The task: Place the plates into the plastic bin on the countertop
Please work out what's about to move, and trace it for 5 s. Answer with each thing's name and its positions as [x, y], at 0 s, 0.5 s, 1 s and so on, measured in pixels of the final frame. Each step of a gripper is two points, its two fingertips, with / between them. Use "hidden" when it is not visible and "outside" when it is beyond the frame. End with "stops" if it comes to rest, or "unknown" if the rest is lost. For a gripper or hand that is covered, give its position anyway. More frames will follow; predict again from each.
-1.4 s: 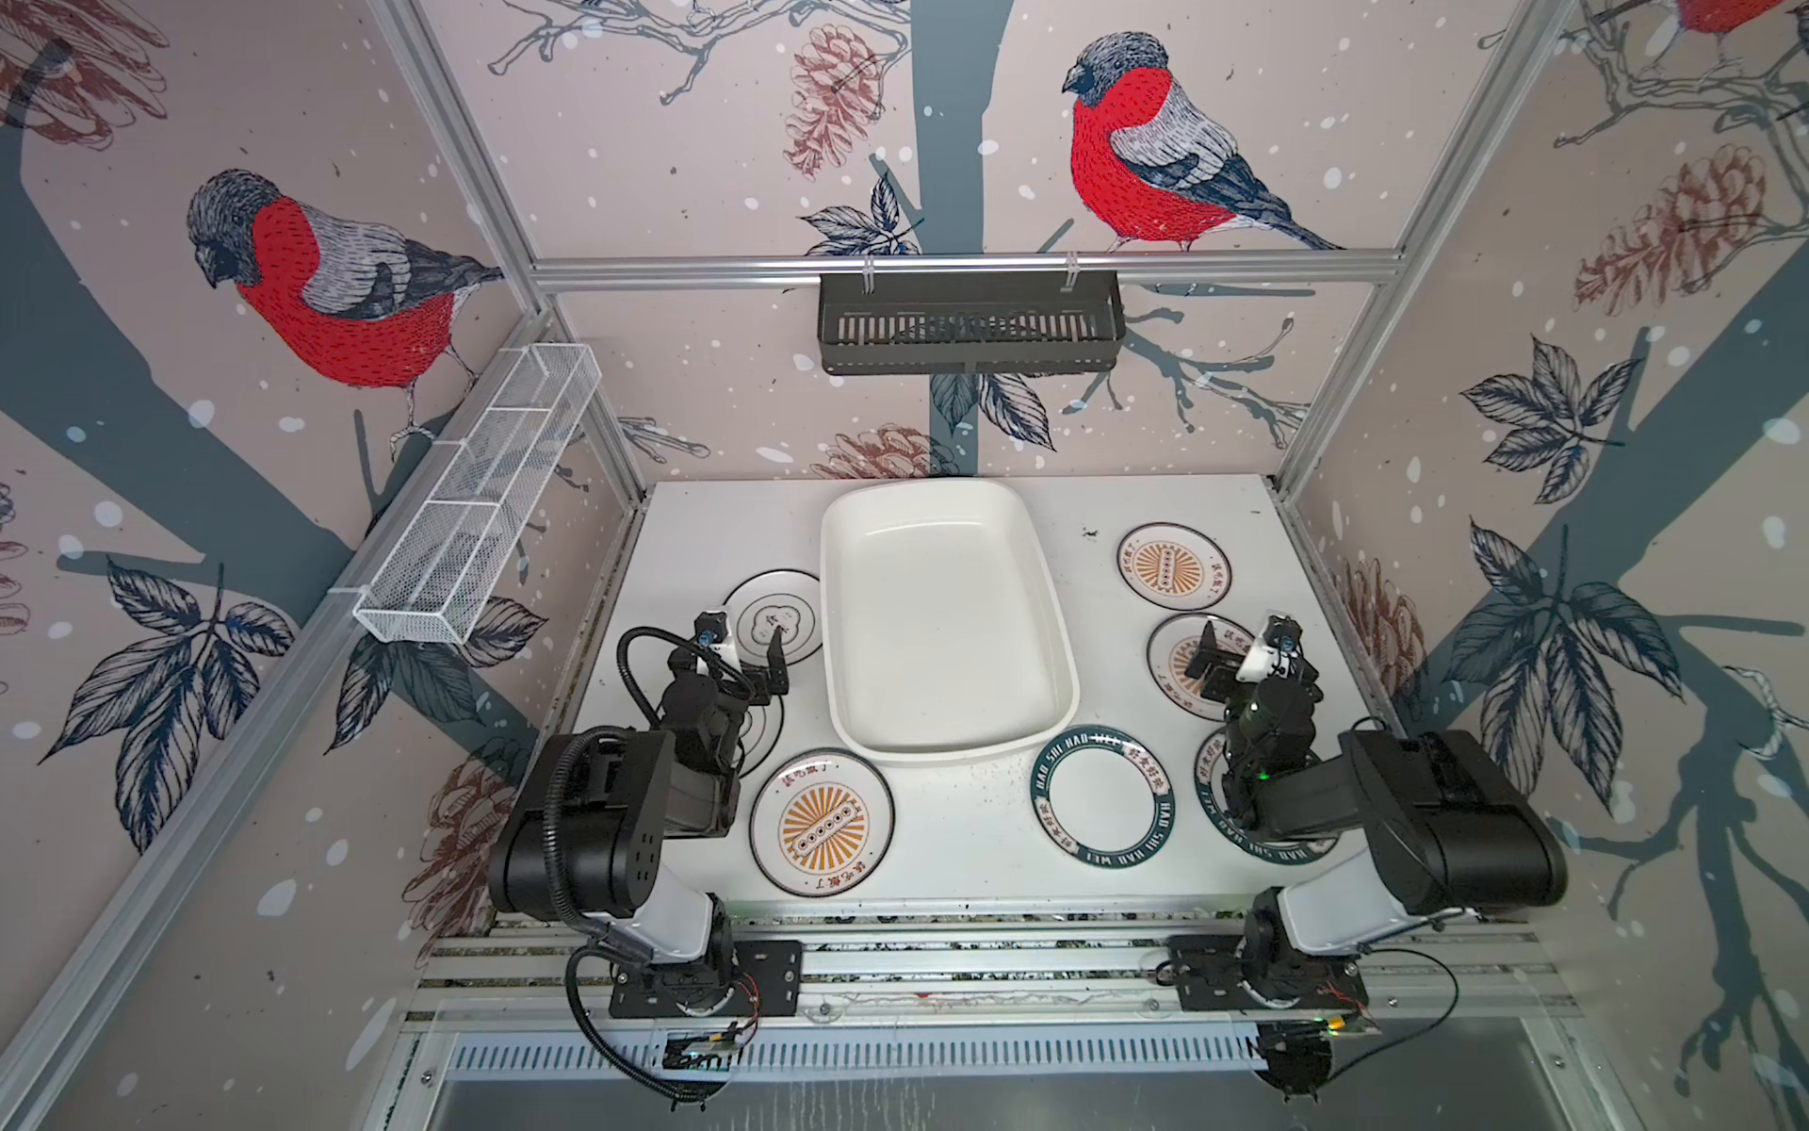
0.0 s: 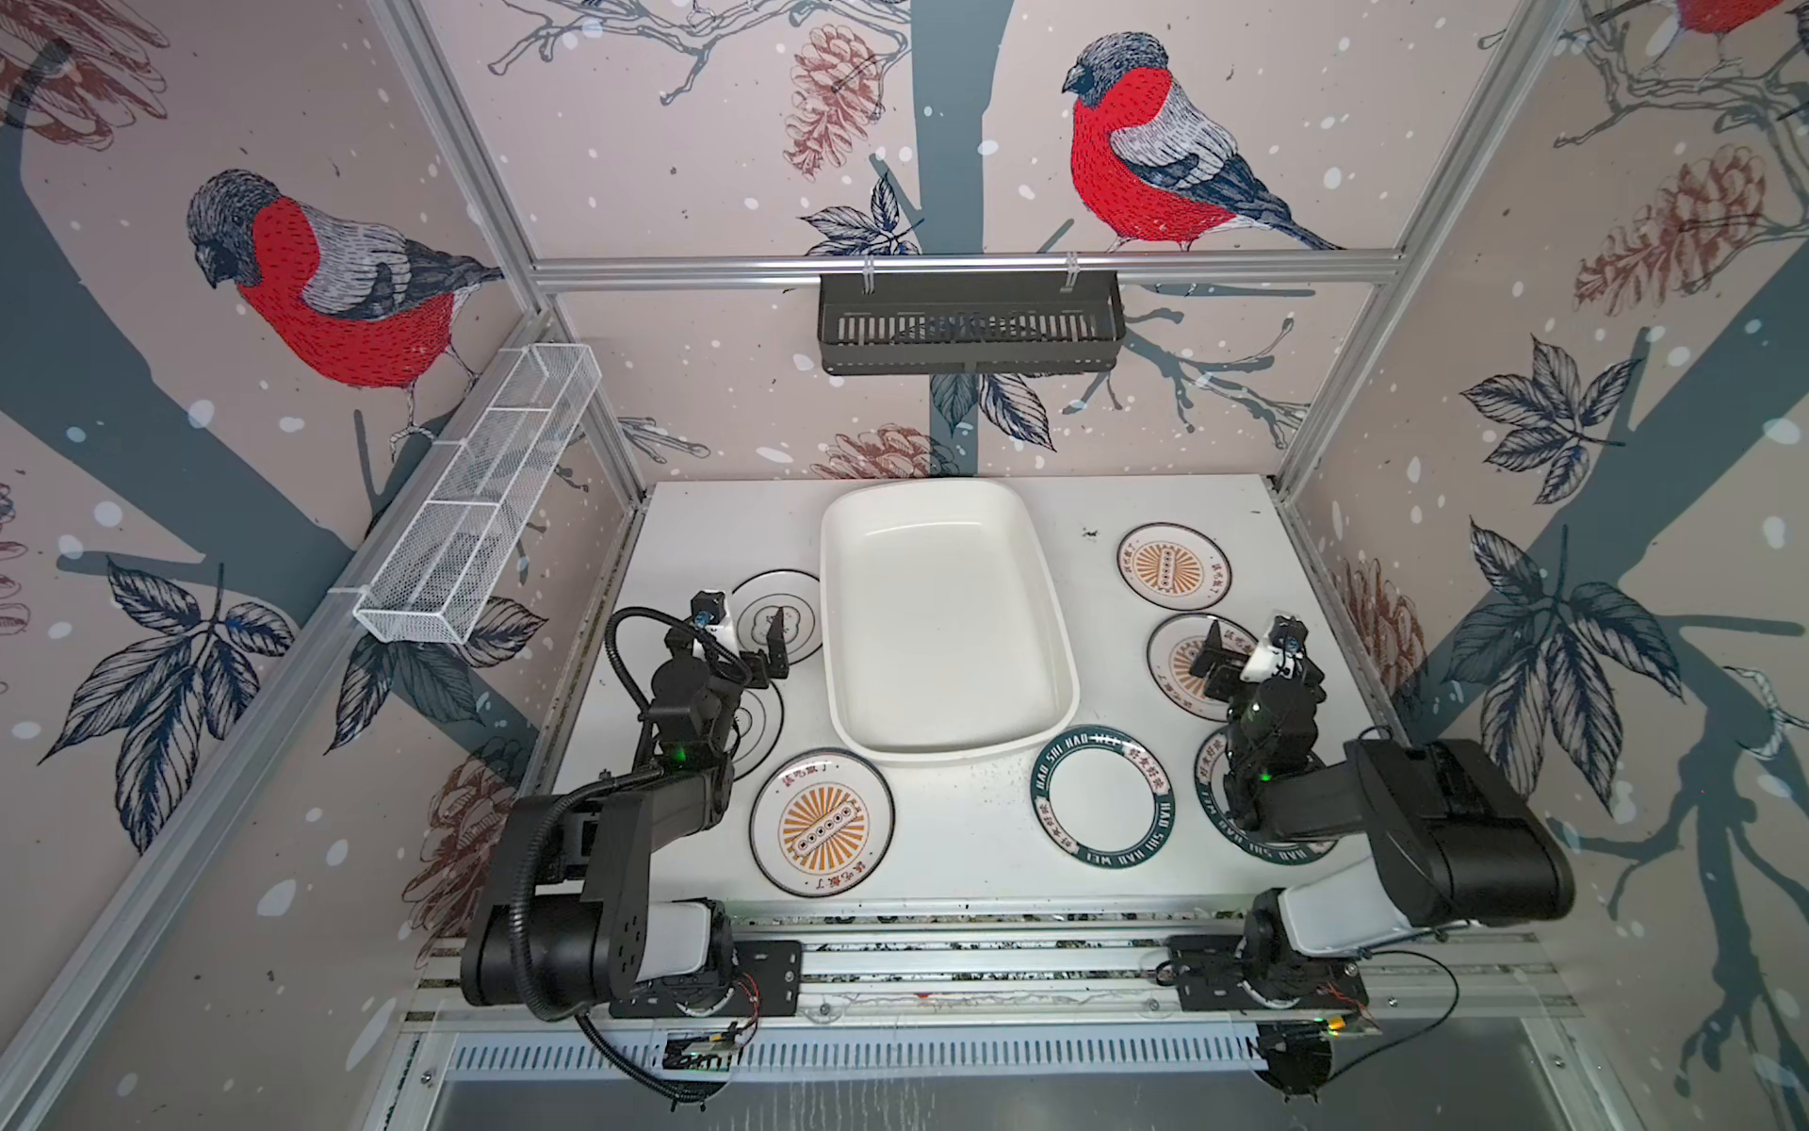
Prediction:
orange sunburst plate: [1173, 565] [1173, 565] [1173, 565] [1173, 565] [1173, 565] [1173, 565] [1173, 565] [1172, 553] [1171, 540] [1118, 519] [1032, 494]
robot's left gripper: [708, 607]/[779, 611] [722, 564]/[793, 579] [743, 568]/[811, 595] [763, 567]/[827, 593] [772, 573]/[835, 595] [781, 570]/[842, 589] [798, 571]/[854, 592] [804, 573]/[858, 595] [803, 570]/[857, 593] [786, 560]/[846, 581] [782, 549]/[843, 573]
robot's right gripper: [1216, 621]/[1285, 641] [1242, 536]/[1307, 568] [1227, 552]/[1279, 581] [1237, 569]/[1270, 598] [1233, 561]/[1253, 587] [1226, 566]/[1241, 589] [1218, 569]/[1227, 583] [1216, 578]/[1218, 581] [1217, 570]/[1217, 571] [1216, 514]/[1216, 516] [1101, 480]/[1102, 481]

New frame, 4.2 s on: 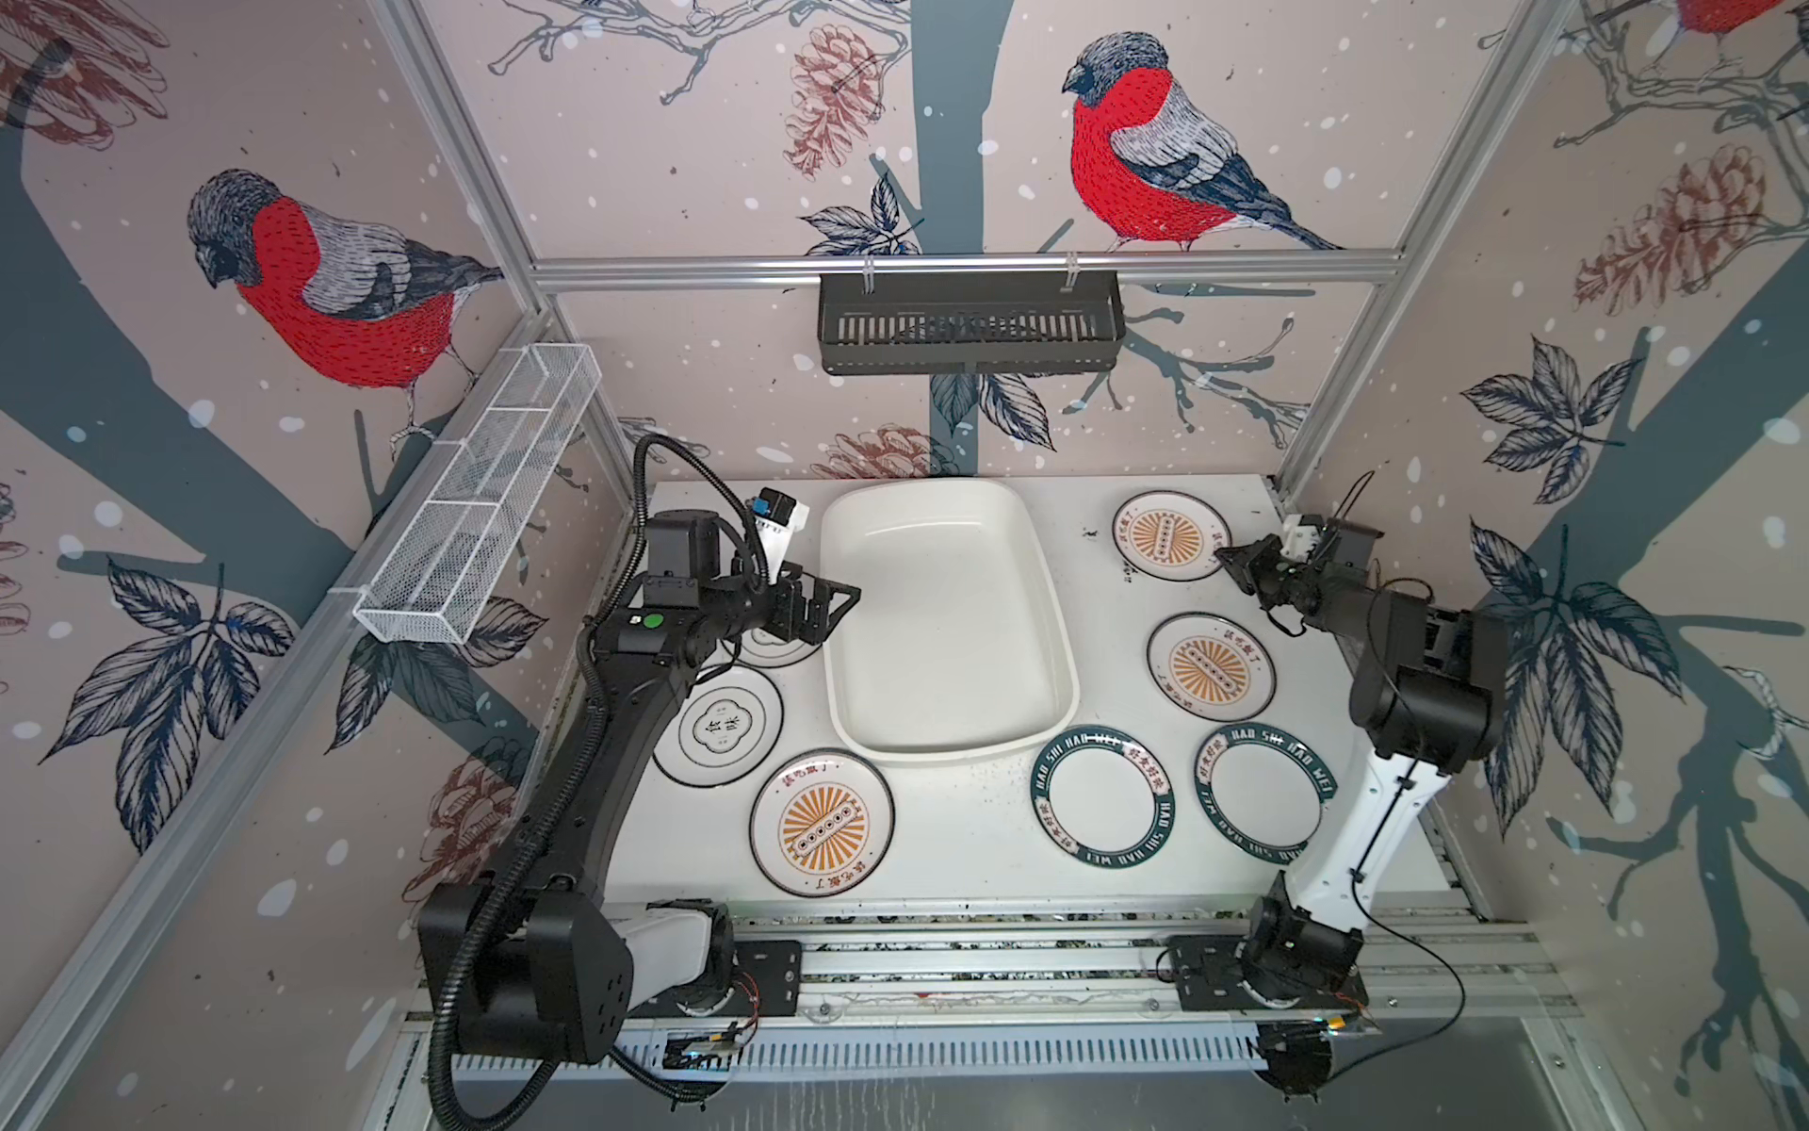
orange sunburst plate: [1170, 534] [1084, 509] [998, 500] [926, 548] [914, 555] stops
robot's right gripper: [1224, 550]/[1224, 551] [1178, 494]/[1179, 495] [1045, 494]/[1046, 494] [975, 535]/[977, 536] [963, 545]/[964, 545] [956, 547]/[957, 548] [951, 552]/[953, 554] [948, 552]/[958, 559] [952, 541]/[968, 550] [949, 512]/[967, 520] [1109, 543]/[1127, 555]

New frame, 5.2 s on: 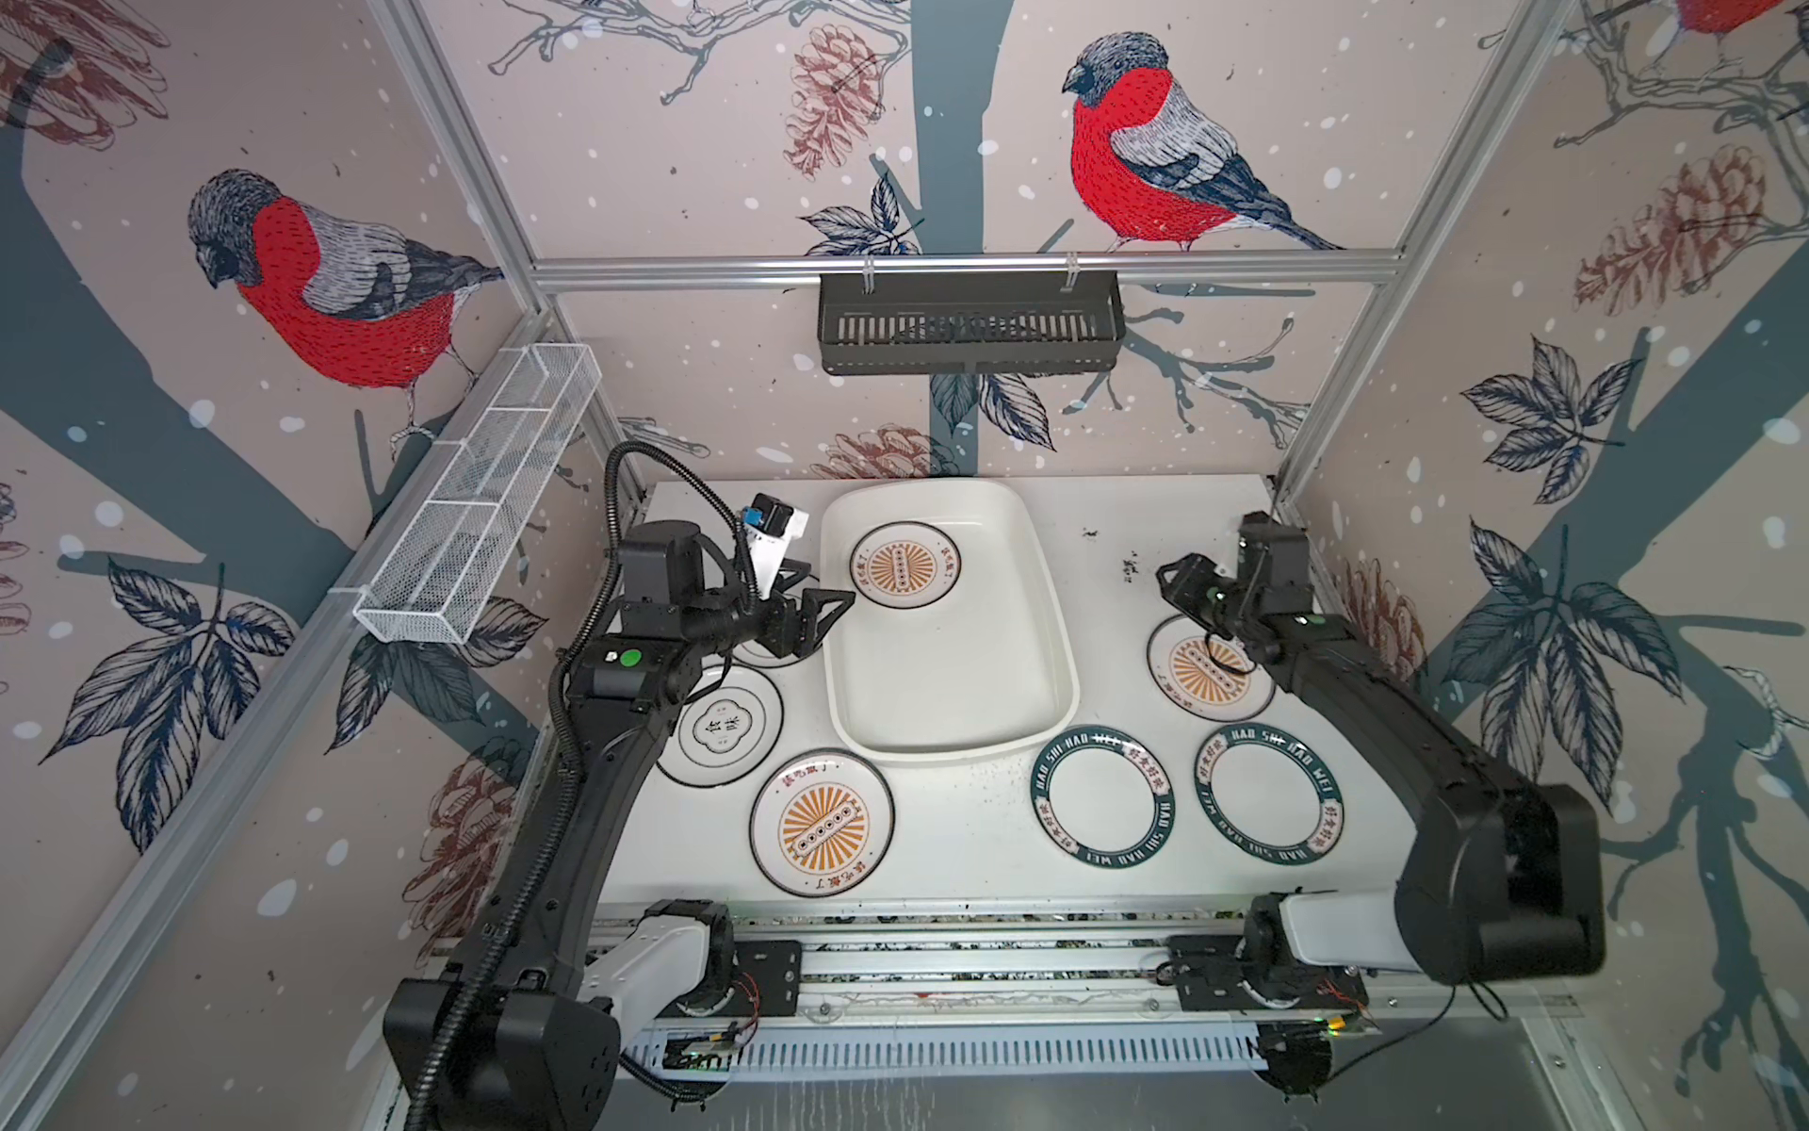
orange sunburst plate: [1210, 667] [1210, 667] [1210, 667] [1210, 667] [1210, 667] [1201, 660] [1183, 647] [1176, 639] [1170, 633] stops
robot's right gripper: [1160, 567]/[1179, 583] [1271, 620]/[1290, 648] [1286, 660]/[1304, 689] [1272, 668]/[1289, 696] [1261, 670]/[1278, 697] [1245, 665]/[1257, 687] [1230, 658]/[1237, 672] [1223, 652]/[1227, 663] [1220, 646]/[1224, 654] stops

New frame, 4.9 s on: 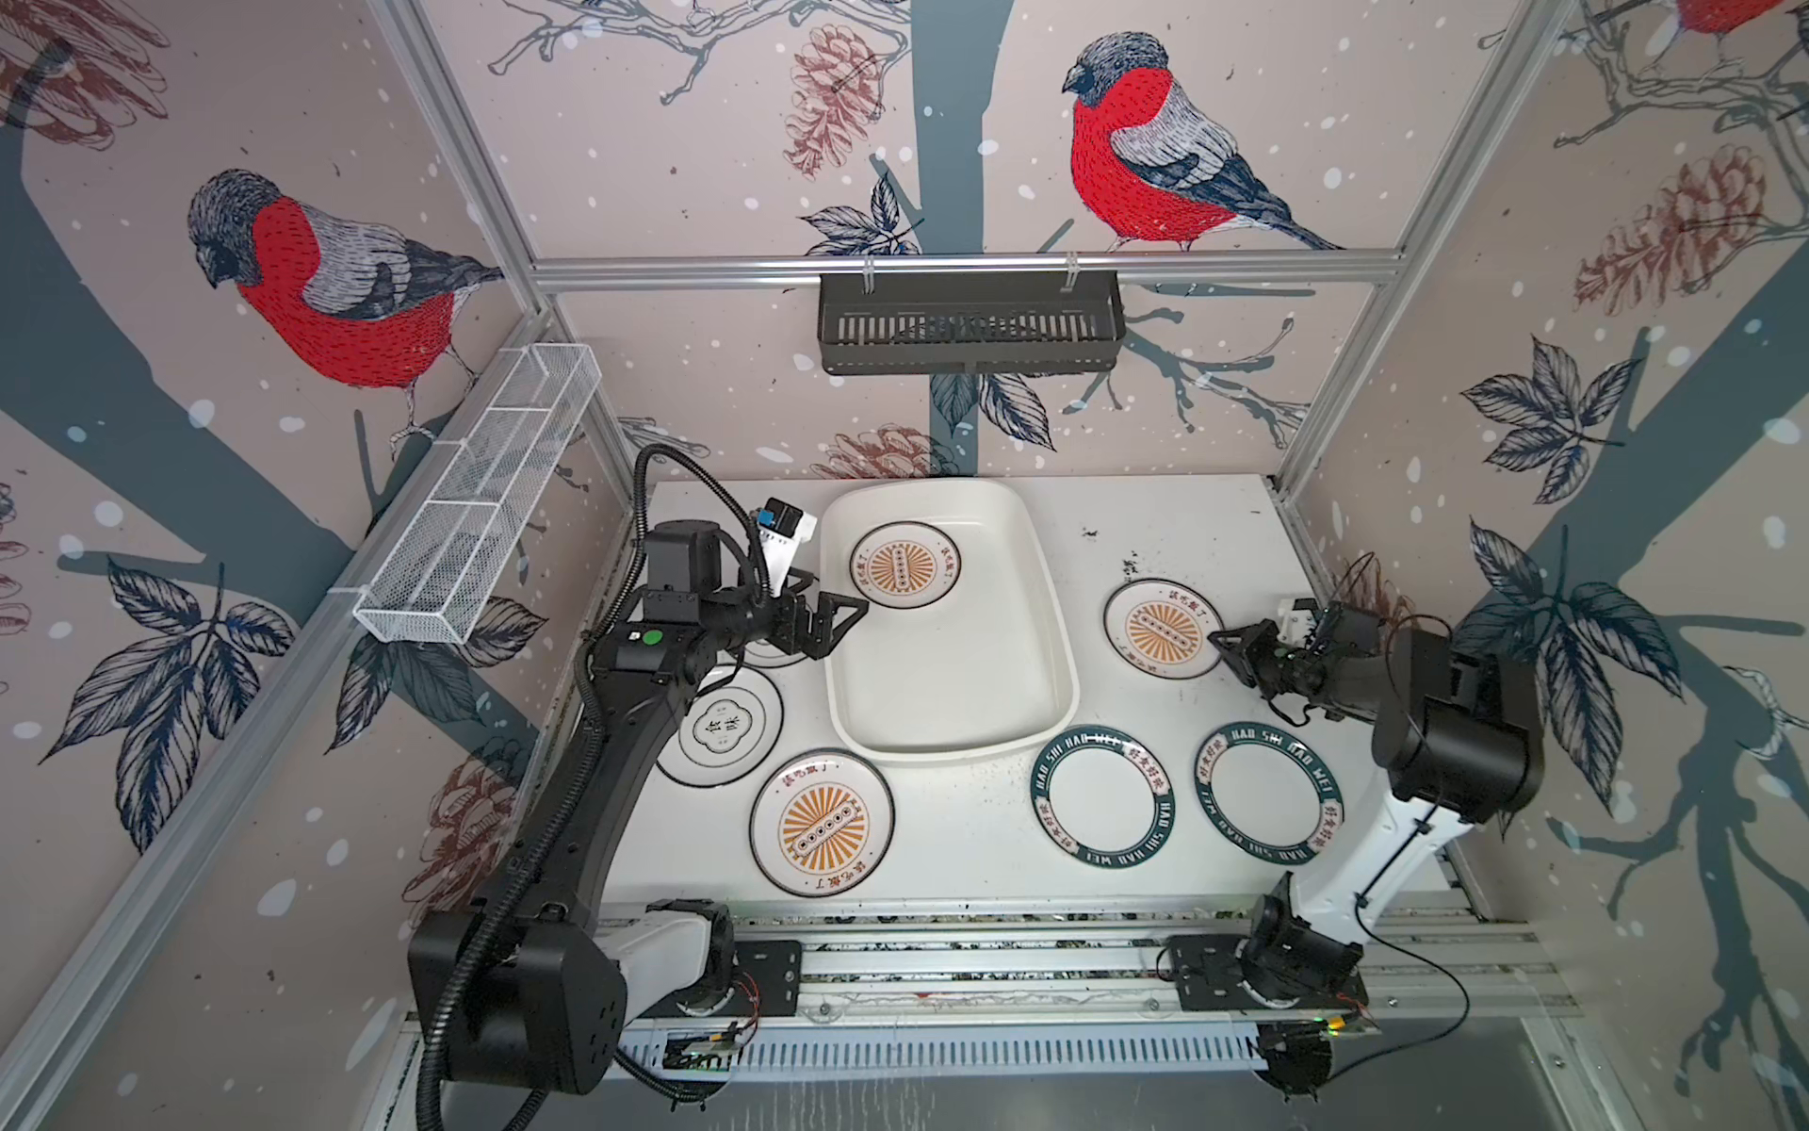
orange sunburst plate: [1162, 628] [1159, 623] [1158, 617] [1164, 589] [1157, 549] [1078, 528] [990, 536] [949, 542] [920, 550] [911, 557] [905, 562]
robot's left gripper: [813, 577]/[865, 605] [814, 580]/[866, 607] [815, 578]/[866, 606] [814, 577]/[865, 605] [811, 576]/[863, 605] [808, 573]/[862, 602] [806, 559]/[859, 599] [766, 563]/[830, 601] [778, 580]/[839, 621] stops
robot's right gripper: [1216, 634]/[1220, 643] [1212, 637]/[1213, 640] [1212, 634]/[1212, 635] [1218, 609]/[1219, 610] [1218, 568]/[1218, 568] [1141, 533]/[1142, 534] [1045, 528]/[1046, 529] [1002, 533]/[1003, 534] [967, 537]/[968, 538] [959, 545]/[960, 546] [955, 549]/[956, 550]

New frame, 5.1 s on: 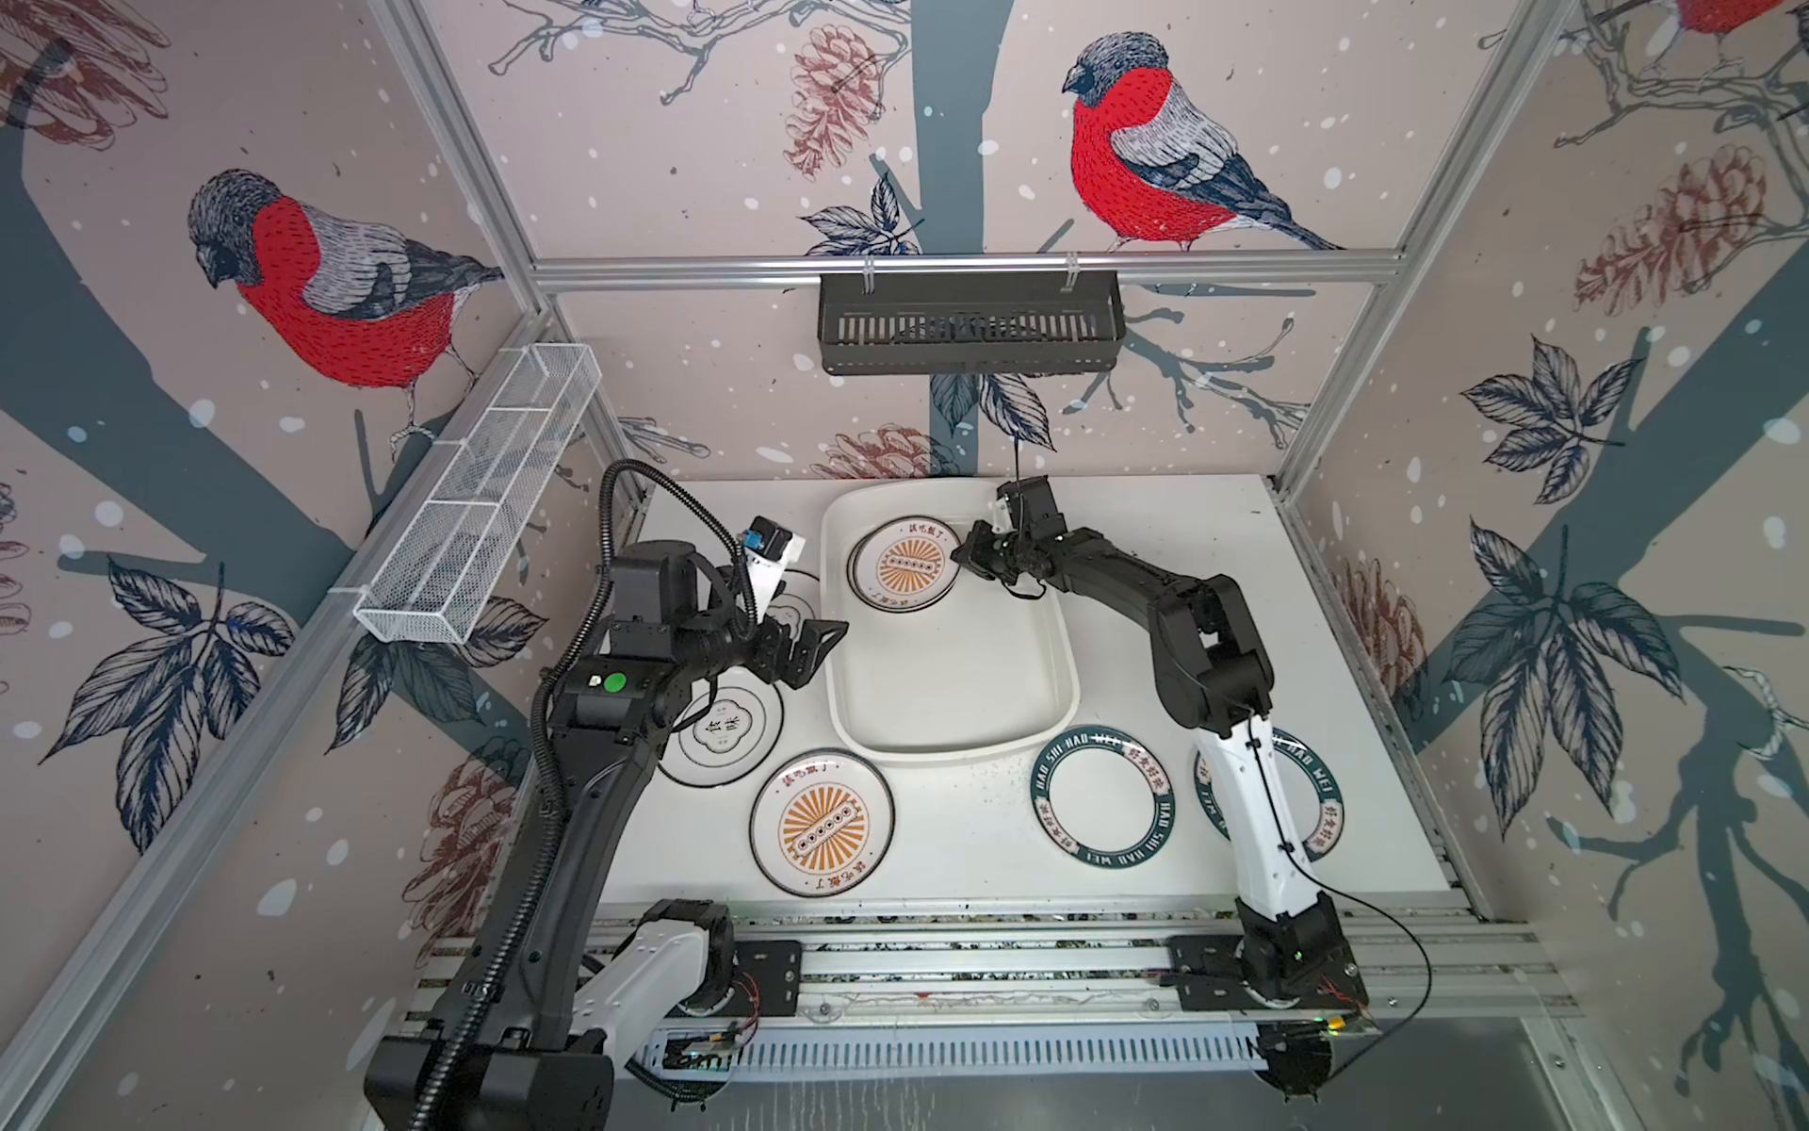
robot's left gripper: [785, 585]/[844, 625] [786, 584]/[844, 625] [789, 579]/[847, 620] [791, 578]/[849, 620] [795, 579]/[851, 622] [796, 581]/[852, 625] [815, 575]/[868, 617] [842, 580]/[891, 625] stops
robot's right gripper: [955, 549]/[956, 550] [950, 551]/[956, 555] [948, 556]/[956, 561] [951, 550]/[962, 556] [958, 526]/[970, 532] [1068, 548]/[1097, 558] [1237, 623]/[1286, 670] [1300, 716]/[1337, 788] [1332, 769]/[1357, 848] [1301, 772]/[1326, 848] [1285, 747]/[1309, 820]

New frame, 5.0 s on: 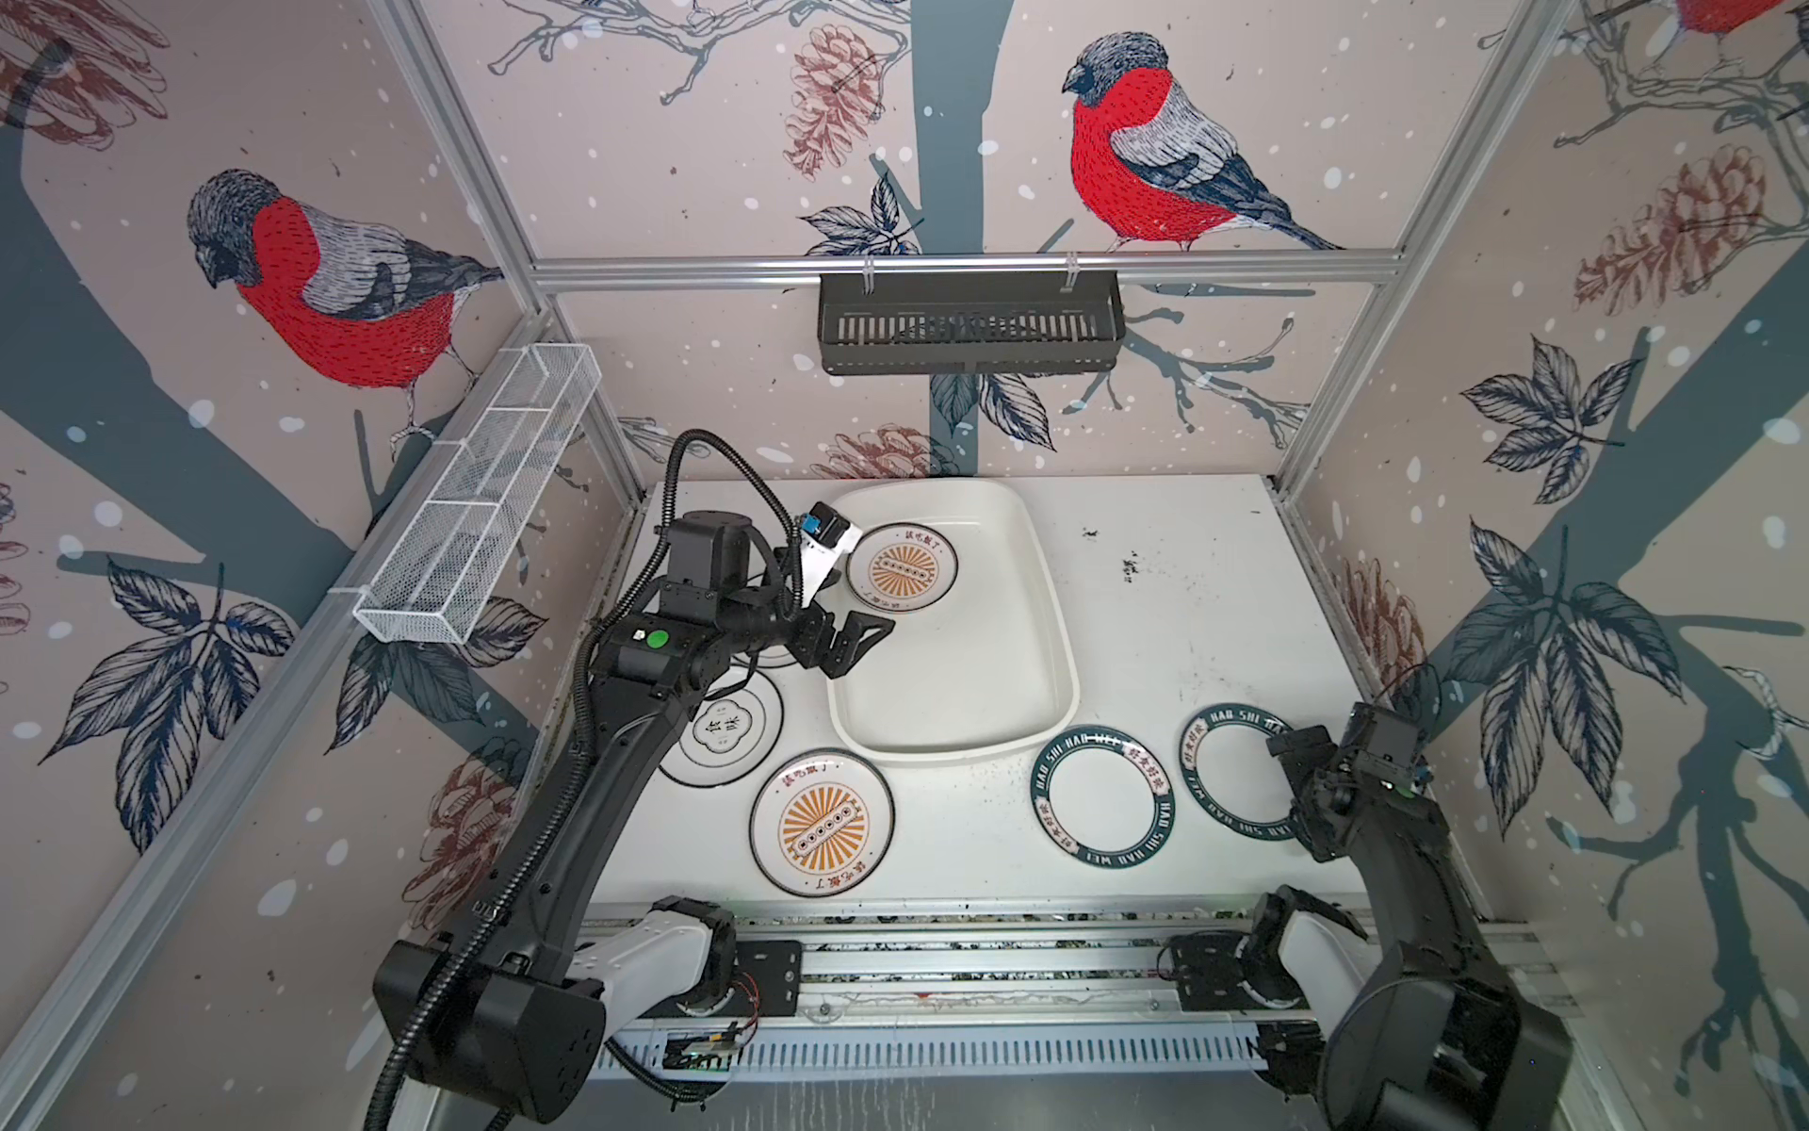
green-rimmed white plate: [1252, 772] [1221, 738] [1190, 704] [1162, 681] [1142, 666] stops
robot's right gripper: [1284, 745]/[1308, 817] [1242, 713]/[1270, 778] [1208, 685]/[1236, 742] [1184, 668]/[1207, 714] [1167, 659]/[1187, 695] [1165, 668]/[1184, 699] [1176, 678]/[1190, 705] [1179, 682]/[1188, 700] [1183, 687]/[1187, 697] stops

